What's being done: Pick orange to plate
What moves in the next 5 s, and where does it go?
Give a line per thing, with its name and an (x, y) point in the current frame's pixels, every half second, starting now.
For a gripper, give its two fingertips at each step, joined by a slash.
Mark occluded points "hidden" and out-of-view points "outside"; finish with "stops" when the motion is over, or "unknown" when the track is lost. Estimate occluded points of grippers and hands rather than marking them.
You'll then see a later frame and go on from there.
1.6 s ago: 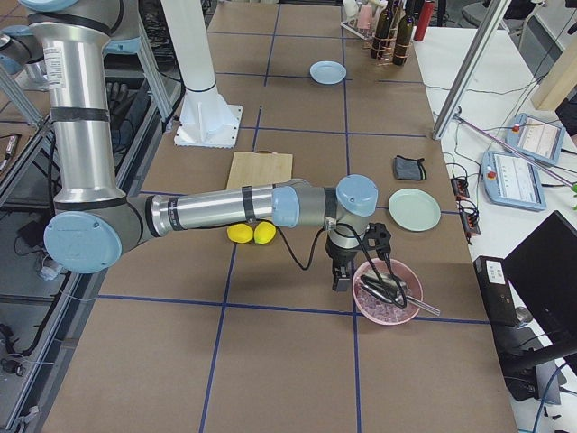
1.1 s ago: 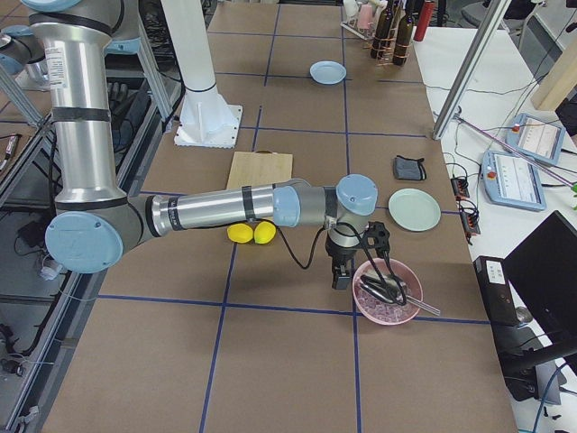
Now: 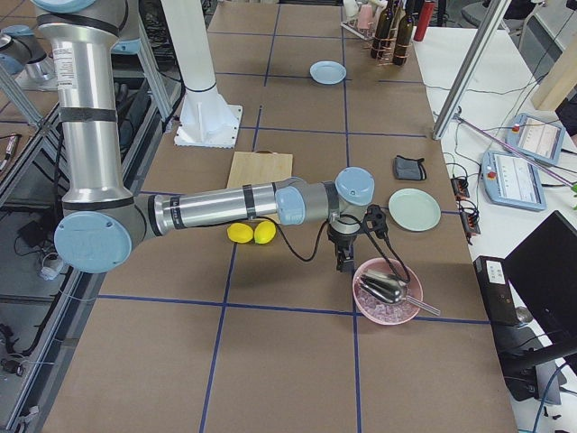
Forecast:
light blue plate: (327, 72) (327, 72) (327, 72) (327, 72) (328, 75) (326, 92) (323, 111) (318, 123) (316, 131) stops
robot's left gripper: outside (320, 20)/(315, 25) (324, 43)/(322, 49) (324, 58)/(324, 65) (324, 64)/(324, 68) (327, 67)/(327, 68) (320, 92)/(320, 92) (310, 116)/(310, 117) (308, 116)/(310, 118) (307, 110)/(309, 114) (307, 109)/(309, 113)
robot's right gripper: (331, 241)/(338, 269) (331, 239)/(340, 267) (329, 234)/(338, 261) (328, 233)/(337, 260) (328, 232)/(336, 259) (327, 231)/(336, 258) (327, 230)/(335, 257) (326, 227)/(334, 254) (326, 225)/(334, 252) (330, 208)/(337, 233) (331, 188)/(334, 211)

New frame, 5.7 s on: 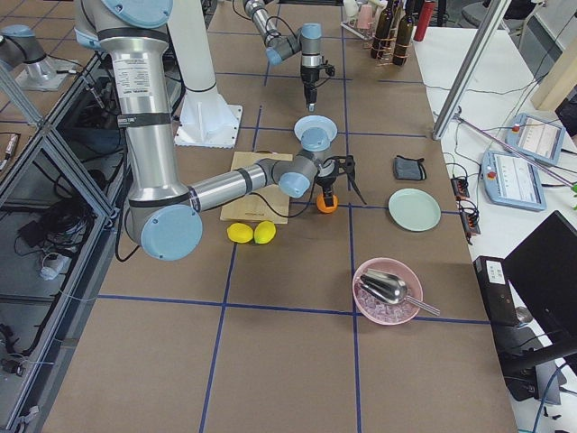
orange: (326, 203) (326, 203) (326, 203) (326, 203) (330, 186) (325, 156) (317, 128) stops
robot's left gripper: (306, 109)/(309, 113) (306, 109)/(308, 113) (306, 109)/(308, 113) (306, 109)/(308, 113) (306, 108)/(308, 111) (302, 94)/(304, 97) (302, 85)/(303, 86) stops
robot's right gripper: (330, 184)/(331, 205) (327, 188)/(329, 208) (326, 191)/(328, 211) (326, 193)/(328, 212) (327, 191)/(329, 207) (326, 138)/(325, 154) (318, 124)/(316, 138) stops

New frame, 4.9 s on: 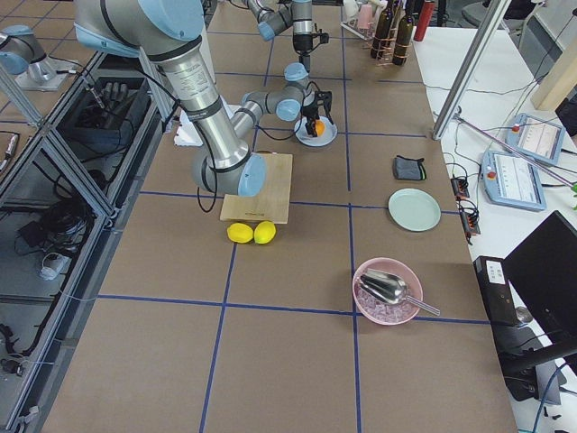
robot's left gripper: (302, 84)/(304, 86) (302, 85)/(304, 86) (303, 84)/(304, 85) (308, 72)/(309, 74) (321, 39)/(318, 43) (321, 6)/(317, 10) outside outside outside outside outside
robot's right gripper: (317, 122)/(315, 136) (317, 118)/(315, 134) (315, 114)/(312, 131) (320, 126)/(317, 146) (329, 180)/(333, 203) (325, 235)/(335, 262) (319, 250)/(327, 281) (318, 251)/(325, 282) (310, 255)/(317, 286) stops

